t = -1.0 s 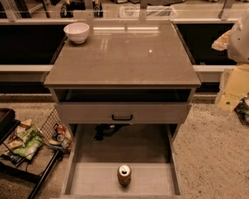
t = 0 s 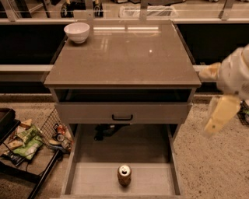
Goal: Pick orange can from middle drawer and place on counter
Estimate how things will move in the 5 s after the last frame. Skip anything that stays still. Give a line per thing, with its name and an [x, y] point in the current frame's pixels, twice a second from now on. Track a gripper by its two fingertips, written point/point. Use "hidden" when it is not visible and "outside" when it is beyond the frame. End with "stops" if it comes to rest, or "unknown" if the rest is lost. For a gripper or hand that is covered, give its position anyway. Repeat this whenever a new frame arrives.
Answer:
orange soda can: [124, 175] [124, 175] [124, 175] [124, 175] [124, 175] [124, 175] [124, 175] [124, 175] [124, 175] [120, 175] [116, 175]
robot gripper: [200, 74]/[207, 135] [184, 88]/[187, 145] [169, 102]/[167, 154] [158, 112]/[153, 161] [157, 113]/[151, 161] [149, 126]/[145, 173] [140, 141]/[138, 184] [135, 147]/[133, 189] [128, 157]/[126, 190] [121, 160]/[119, 185] [114, 163]/[111, 180]

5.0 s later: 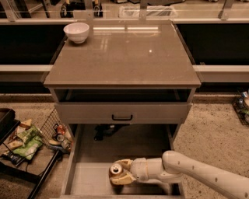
orange soda can: [116, 175] [124, 154] [135, 118] [144, 83] [147, 57] [153, 58] [158, 59] [161, 60] [161, 60] [163, 59] [164, 58]
robot gripper: [114, 163]/[111, 180] [121, 142]/[118, 157] [133, 105]/[130, 119] [142, 71]/[138, 82] [146, 45]/[140, 53] [151, 47]/[145, 55] [156, 49]/[149, 57] [159, 50]/[153, 58] [159, 50]/[153, 58] [174, 46]/[151, 61] [187, 32]/[159, 62]

